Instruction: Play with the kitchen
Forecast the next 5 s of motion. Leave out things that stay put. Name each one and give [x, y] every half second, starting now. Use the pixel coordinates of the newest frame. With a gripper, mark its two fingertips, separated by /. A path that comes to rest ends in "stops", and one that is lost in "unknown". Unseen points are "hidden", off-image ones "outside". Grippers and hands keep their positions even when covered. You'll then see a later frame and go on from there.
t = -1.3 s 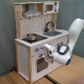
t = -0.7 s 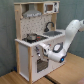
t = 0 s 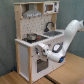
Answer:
gripper: [36, 50]/[36, 50] [36, 50]/[36, 50] [36, 50]/[36, 50] [37, 50]/[37, 50] [37, 50]/[37, 50] [37, 50]/[37, 50] [37, 50]/[37, 50] [37, 50]/[37, 50] [37, 50]/[37, 50] [37, 50]/[37, 50] [34, 51]/[40, 48]

